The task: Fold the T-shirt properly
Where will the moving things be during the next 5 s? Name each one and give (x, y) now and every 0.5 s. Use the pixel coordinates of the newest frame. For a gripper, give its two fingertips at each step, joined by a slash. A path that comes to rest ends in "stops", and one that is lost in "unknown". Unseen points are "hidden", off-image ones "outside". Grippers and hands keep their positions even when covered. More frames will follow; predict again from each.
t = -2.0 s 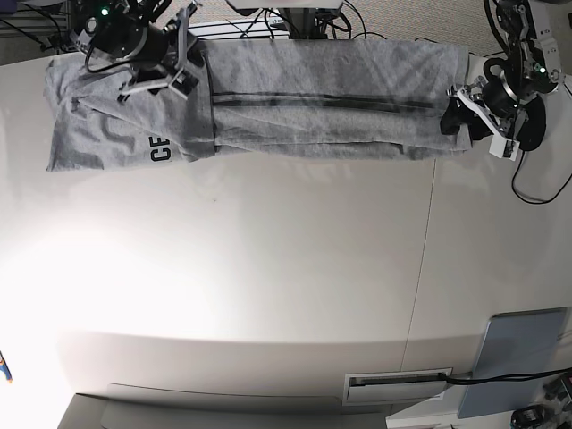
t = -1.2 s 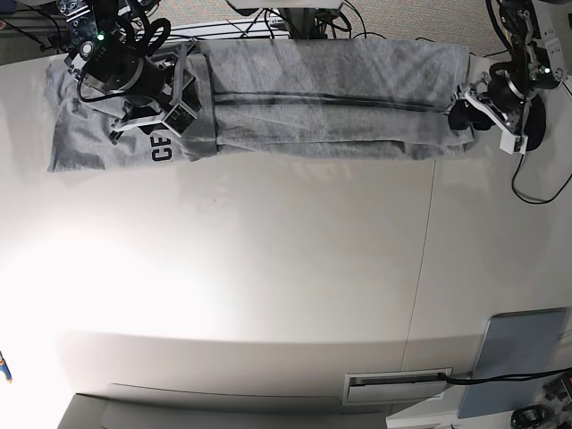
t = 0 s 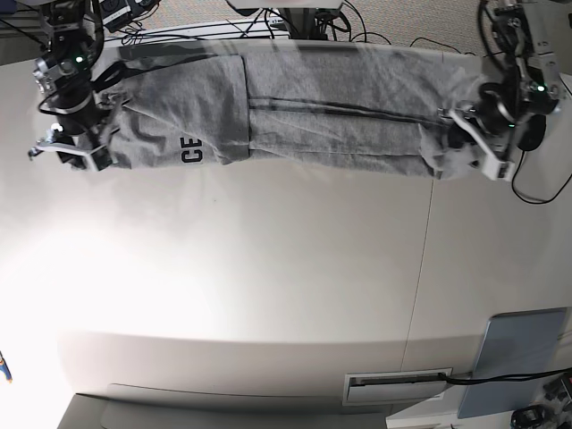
grey T-shirt with black lettering: (281, 109) (259, 108) (237, 108) (223, 107) (222, 107) (220, 107) (220, 107) (220, 107) (222, 107) (225, 107) (206, 109)
robot's left gripper: (454, 146)/(450, 146) (313, 143)/(308, 141) (256, 118)/(251, 115) (251, 128)/(245, 125) (254, 141)/(227, 124) (257, 145)/(231, 125) (260, 146)/(233, 126) (261, 146)/(235, 126) (261, 146)/(235, 126) (261, 146)/(235, 126) (274, 148)/(247, 129)
robot's right gripper: (102, 152)/(85, 162) (94, 155)/(77, 164) (94, 155)/(77, 164) (90, 154)/(74, 162) (91, 150)/(71, 161) (85, 120)/(68, 122) (114, 108)/(96, 108) (86, 113)/(68, 111) (113, 104)/(96, 105) (128, 104)/(122, 105) (64, 125)/(61, 125)

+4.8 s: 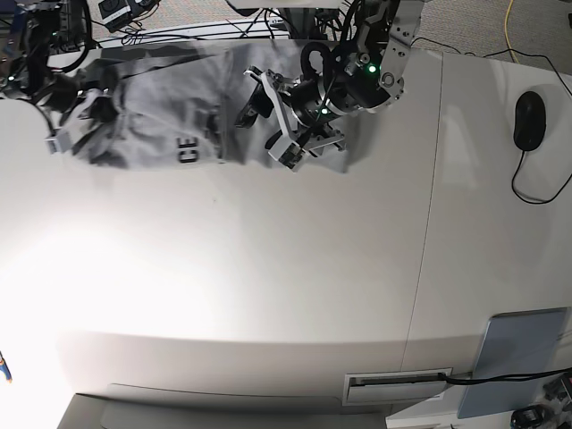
grey T-shirt with black lettering: (220, 107) (184, 111) (180, 112) (198, 112) (199, 111) (199, 111) (199, 111) (199, 110) (230, 105) (265, 108) (292, 130)
robot's left gripper: (268, 148)/(241, 128) (279, 136)/(252, 118) (267, 116)/(243, 100) (267, 116)/(243, 100) (270, 115)/(245, 98) (276, 132)/(249, 112) (250, 92)/(224, 72) (245, 84)/(233, 76) (286, 78)/(284, 77) (357, 156)/(356, 155) (361, 213)/(360, 212)
robot's right gripper: (117, 109)/(114, 110) (68, 131)/(65, 132) (156, 124)/(152, 126) (222, 106)/(218, 109) (244, 104)/(227, 120) (87, 168)/(65, 174) (63, 145)/(44, 147) (64, 143)/(44, 146) (63, 146)/(44, 148) (68, 147)/(48, 149) (70, 148)/(50, 150)

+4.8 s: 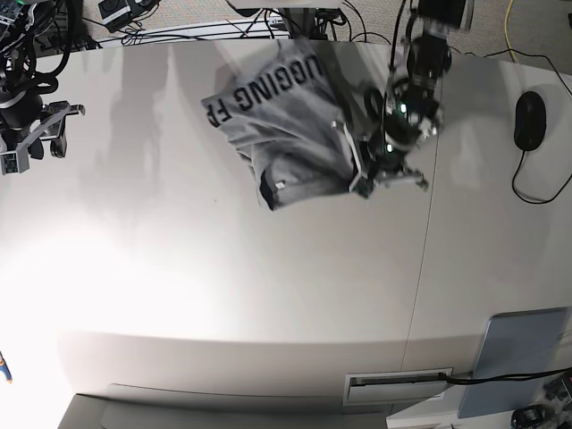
grey T-shirt with black lettering: (286, 125) (301, 138) (305, 140) stops
robot's left gripper: (362, 190)/(361, 189) (355, 237)/(343, 230) (358, 243)/(340, 233) (413, 198)/(395, 193) (442, 149)/(425, 148) (444, 126)/(427, 125) stops
robot's right gripper: (68, 147)/(49, 149) (71, 148)/(51, 151) (106, 152)/(87, 158) (173, 192)/(154, 204) (196, 227)/(180, 239) (218, 233)/(203, 245) (262, 212)/(249, 224) (285, 178)/(274, 192) (286, 199)/(284, 202) (269, 234)/(265, 239) (264, 204)/(250, 221)

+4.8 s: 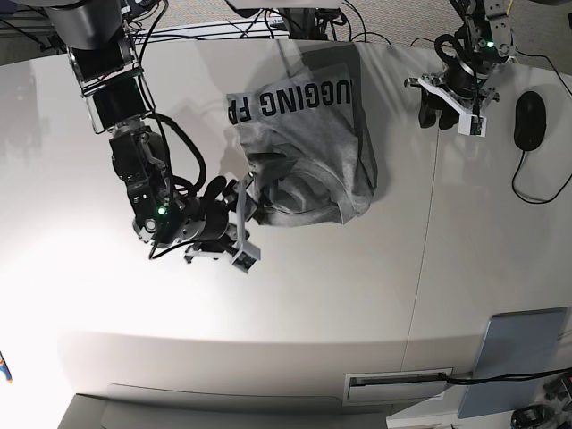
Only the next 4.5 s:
grey T-shirt with black lettering: (305, 140) (302, 145) (299, 149) stops
robot's left gripper: (444, 123)/(427, 122) (444, 123)/(427, 122) (444, 123)/(427, 122) (444, 123)/(427, 122) (440, 121)/(439, 121) (456, 89)/(454, 89) (451, 12)/(450, 12) outside outside outside
robot's right gripper: (261, 210)/(246, 229) (262, 207)/(259, 211) (250, 246)/(249, 248) (248, 255)/(240, 266) (243, 250)/(241, 252) (140, 175)/(139, 176) (117, 38)/(116, 39) outside outside (169, 2)/(168, 2)

